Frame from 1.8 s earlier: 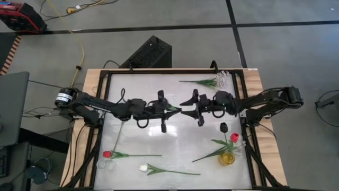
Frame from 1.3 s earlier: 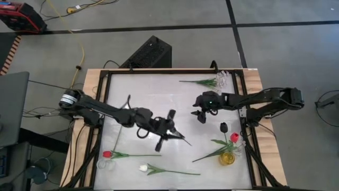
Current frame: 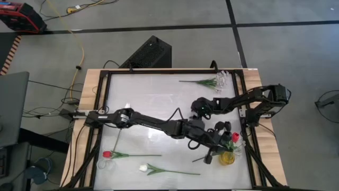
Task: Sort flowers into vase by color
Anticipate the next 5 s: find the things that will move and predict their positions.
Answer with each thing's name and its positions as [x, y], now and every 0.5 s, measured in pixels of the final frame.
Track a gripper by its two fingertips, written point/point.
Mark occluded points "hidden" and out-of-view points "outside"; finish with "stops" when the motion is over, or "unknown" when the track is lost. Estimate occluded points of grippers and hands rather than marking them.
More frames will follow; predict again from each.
black tulip: [225, 143] [224, 143] [223, 143] [222, 144] [221, 145] [221, 145] [223, 147] [226, 153] [227, 155] stops
robot's left gripper: [233, 151]/[233, 151] [232, 151]/[232, 151] [229, 151]/[228, 153] [221, 149]/[219, 153] [205, 137]/[203, 141] [185, 119]/[184, 123] [184, 122]/[183, 125] [182, 122]/[181, 125] [176, 123]/[175, 126] [163, 114]/[162, 117] [145, 126]/[145, 129]
robot's right gripper: [189, 118]/[191, 111] [189, 121]/[190, 114] [189, 121]/[190, 114] [190, 121]/[192, 114] [192, 118]/[194, 111] [188, 124]/[187, 116] [200, 140]/[194, 131] [200, 132]/[195, 122] [204, 126]/[199, 115] [204, 128]/[201, 118] [196, 112]/[196, 104]

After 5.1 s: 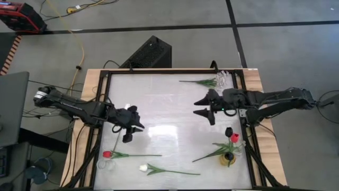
red tulip: [129, 155] [129, 155] [129, 155] [129, 155] [129, 154] [142, 139] [157, 116] [165, 107] [168, 107] [167, 108] [164, 113]
robot's left gripper: [143, 127]/[143, 130] [134, 133]/[134, 136] [137, 148]/[137, 151] [133, 154]/[133, 157] [132, 151]/[132, 151] [145, 139]/[145, 139] [161, 112]/[161, 112] [173, 103]/[173, 103] [174, 104]/[174, 104] [173, 104]/[173, 104] [173, 102]/[173, 104]
robot's right gripper: [193, 112]/[194, 104] [186, 114]/[187, 107] [187, 115]/[187, 108] [187, 119]/[187, 111] [190, 130]/[189, 122] [192, 129]/[190, 121] [193, 113]/[192, 102] [188, 100]/[188, 91] [184, 94]/[183, 86] [181, 96]/[181, 93] [183, 104]/[183, 104]

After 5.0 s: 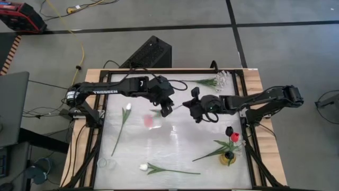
red tulip: [164, 113] [179, 116] [193, 119] [184, 116] [182, 114] [179, 121] [177, 130] [182, 143] [214, 171] [224, 166] [227, 157]
robot's left gripper: [173, 102]/[173, 104] [170, 88]/[171, 91] [186, 110]/[186, 114] [190, 111]/[189, 116] [190, 111]/[189, 117] [190, 111]/[190, 111] [185, 110]/[185, 110] [190, 149]/[190, 149] [221, 173]/[221, 173] [232, 163]/[232, 163] [232, 159]/[232, 159]
robot's right gripper: [183, 104]/[183, 104] [190, 114]/[190, 113] [198, 117]/[197, 117] [191, 116]/[190, 116] [190, 114]/[189, 114] [190, 115]/[189, 113] [204, 114]/[199, 105] [210, 118]/[206, 109] [217, 123]/[213, 115] [223, 122]/[219, 114] [224, 122]/[220, 114]

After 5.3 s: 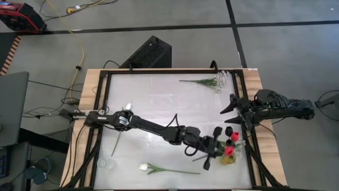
bunch of small white flowers: [208, 82] [208, 82] [208, 82] [208, 82] [208, 82] [208, 82] [208, 82] [208, 82] [208, 82] [205, 88] [189, 95]
robot's left gripper: [233, 156]/[233, 156] [231, 154]/[231, 155] [224, 148]/[223, 153] [208, 145]/[206, 150] [172, 123]/[171, 129] [146, 107]/[146, 112] [156, 116]/[157, 121] [157, 119]/[157, 124] [157, 120]/[157, 125] [158, 122]/[158, 126] [157, 126]/[158, 127]
robot's right gripper: [224, 122]/[220, 113] [224, 122]/[220, 114] [224, 122]/[220, 114] [224, 122]/[220, 113] [219, 114]/[216, 106] [200, 113]/[199, 105] [191, 100]/[193, 93] [189, 84]/[192, 78] [189, 83]/[191, 78] [188, 86]/[188, 85] [174, 98]/[174, 98]

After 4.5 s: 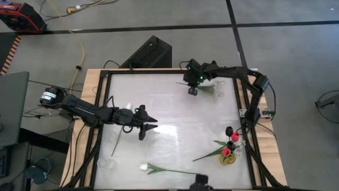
bunch of small white flowers: [205, 88] [189, 95] [180, 98] [177, 101] [177, 104] [177, 105] [177, 105] [176, 104] [176, 100] [158, 91] [111, 110]
robot's left gripper: [158, 122]/[158, 126] [157, 126]/[158, 127] [158, 127]/[158, 129] [157, 127]/[157, 128] [157, 127]/[157, 128] [159, 105]/[159, 109] [164, 98]/[163, 101] [164, 98]/[163, 100] [165, 99]/[165, 99] [150, 102]/[150, 102] [121, 120]/[121, 120]
robot's right gripper: [188, 86]/[188, 85] [174, 98]/[174, 98] [169, 113]/[168, 113] [164, 115]/[164, 115] [163, 115]/[163, 115] [174, 122]/[174, 122] [190, 128]/[190, 128] [193, 130]/[193, 130] [190, 133]/[190, 133] [187, 137]/[187, 137] [181, 136]/[181, 135]

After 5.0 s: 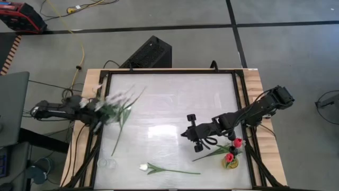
bunch of small white flowers: [111, 110] [91, 127] [82, 154] [88, 163] [90, 165] [93, 161] [101, 162] [104, 157] [114, 143] [131, 130] [140, 129]
clear glass vase: [107, 163] [107, 163] [107, 163] [107, 163] [107, 163] [107, 163] [107, 163] [108, 162] [112, 159] [122, 157] [133, 157]
robot's left gripper: [121, 120]/[121, 120] [100, 143]/[100, 143] [94, 161]/[94, 161] [98, 167]/[98, 167] [99, 165]/[99, 165] [99, 161]/[99, 162] [101, 159]/[97, 163] [110, 153]/[106, 157] [110, 136]/[108, 139] [110, 142]/[108, 146] [120, 136]/[119, 139]

